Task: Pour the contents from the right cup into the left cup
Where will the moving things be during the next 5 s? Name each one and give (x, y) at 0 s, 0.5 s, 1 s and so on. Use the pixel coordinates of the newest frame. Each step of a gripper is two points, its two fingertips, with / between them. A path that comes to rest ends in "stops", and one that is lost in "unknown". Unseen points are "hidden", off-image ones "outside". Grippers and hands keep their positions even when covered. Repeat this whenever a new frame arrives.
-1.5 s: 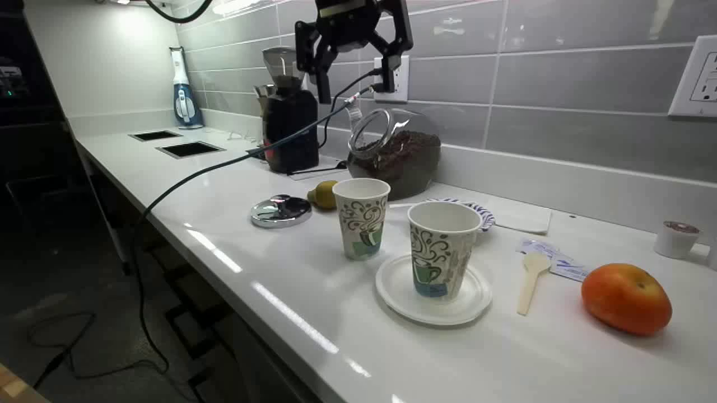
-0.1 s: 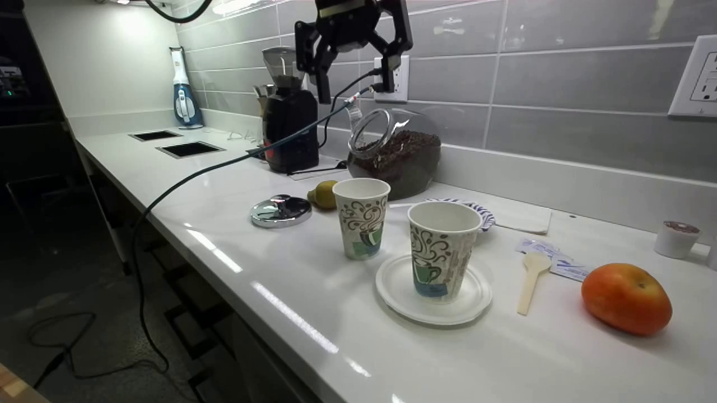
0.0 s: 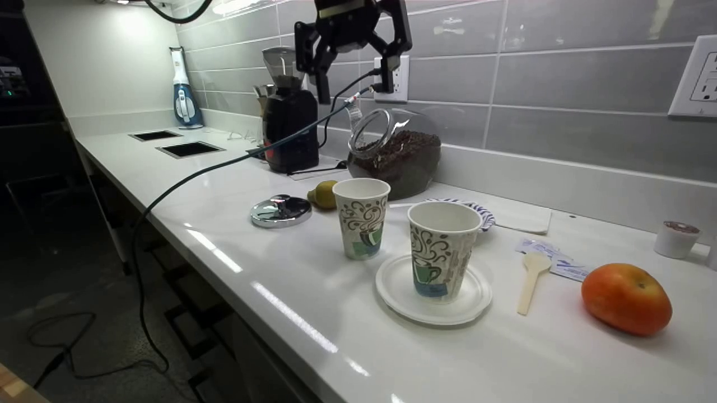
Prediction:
patterned paper cup: (441, 249) (441, 249) (441, 249) (441, 249) (441, 249) (441, 249) (441, 249) (438, 250) (429, 251) (427, 247) (439, 217)
white paper plate: (434, 289) (434, 289) (434, 289) (434, 289) (434, 289) (434, 289) (434, 289) (433, 289) (418, 290) (412, 287) (412, 287)
gripper: (389, 92)/(330, 104) (391, 110)/(336, 119) (401, 137)/(345, 137) (431, 170)/(363, 164) (433, 175)/(365, 168) (436, 191)/(364, 188) (431, 216)/(367, 215) (412, 240)/(381, 240) (401, 244)/(397, 244) (398, 240)/(396, 240) (410, 208)/(408, 208)

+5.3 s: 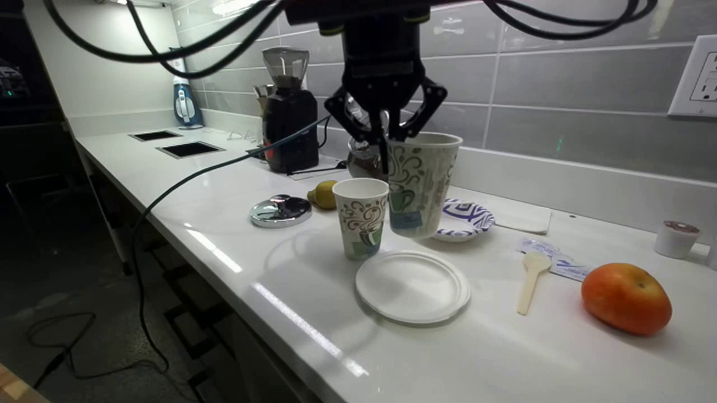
patterned paper cup: (421, 182) (385, 135) (368, 109) (357, 99) (347, 102) (340, 105) (332, 100) (324, 101) (323, 112) (325, 123) (327, 136)
gripper: (393, 173)/(391, 173) (361, 123)/(359, 123) (349, 95)/(347, 94) (339, 82)/(337, 81) (325, 87)/(323, 86) (324, 89)/(322, 88) (318, 83)/(317, 82) (312, 79)/(311, 78) (314, 92)/(313, 91) (318, 109)/(318, 107) (326, 120)/(325, 118)

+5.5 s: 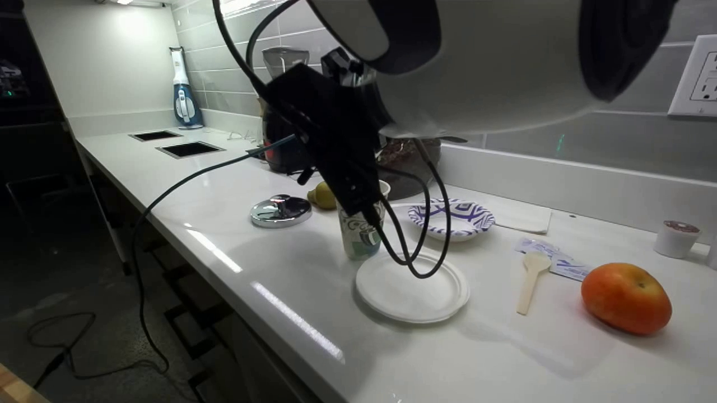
patterned paper cup: (329, 143) (328, 141) (327, 139) (326, 134) (324, 130) (323, 127) (322, 123) (321, 117) (320, 113) (318, 109) (316, 105)
gripper: (334, 118)/(333, 116) (335, 112)/(334, 111) (329, 111)/(328, 109) (334, 108)/(333, 106) (334, 101)/(333, 99) (329, 100)/(328, 98) (328, 97)/(327, 96) (327, 89)/(326, 87) (326, 82)/(326, 81) (324, 78)/(324, 76) (325, 70)/(324, 68)

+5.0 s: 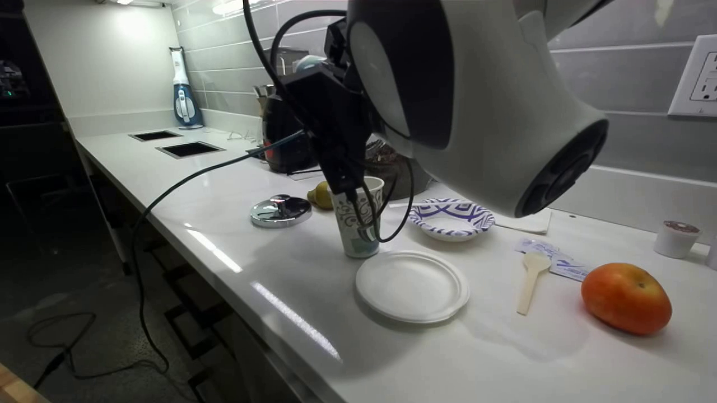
patterned paper cup: (316, 105) (320, 110) (323, 113) (308, 104) (298, 99) (318, 107) (345, 125) (366, 166) (387, 207) (408, 219) (424, 208)
gripper: (325, 70)/(324, 68) (328, 74)/(327, 72) (327, 101)/(327, 99) (297, 78)/(296, 77) (276, 77)/(274, 76) (305, 88)/(302, 87) (328, 103)/(326, 102) (337, 161)/(335, 161) (363, 202)/(360, 202) (369, 211)/(367, 211) (404, 195)/(402, 195)

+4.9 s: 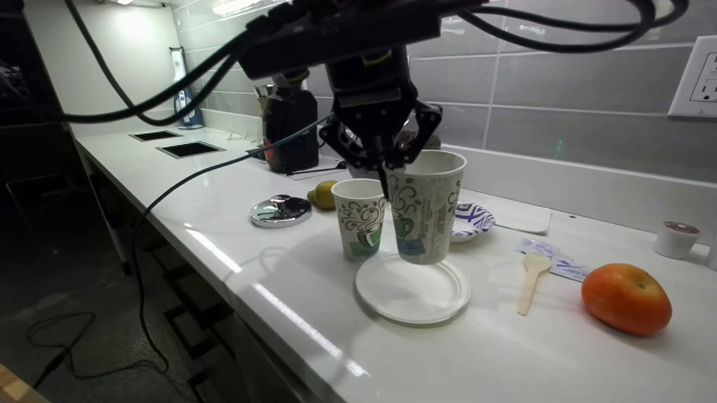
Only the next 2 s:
patterned paper cup: (425, 205) (421, 216) (417, 226) (413, 239) (406, 246)
gripper: (394, 195)/(392, 195) (412, 207)/(410, 207) (394, 214)/(392, 214) (385, 229)/(383, 229) (387, 236)/(376, 236)

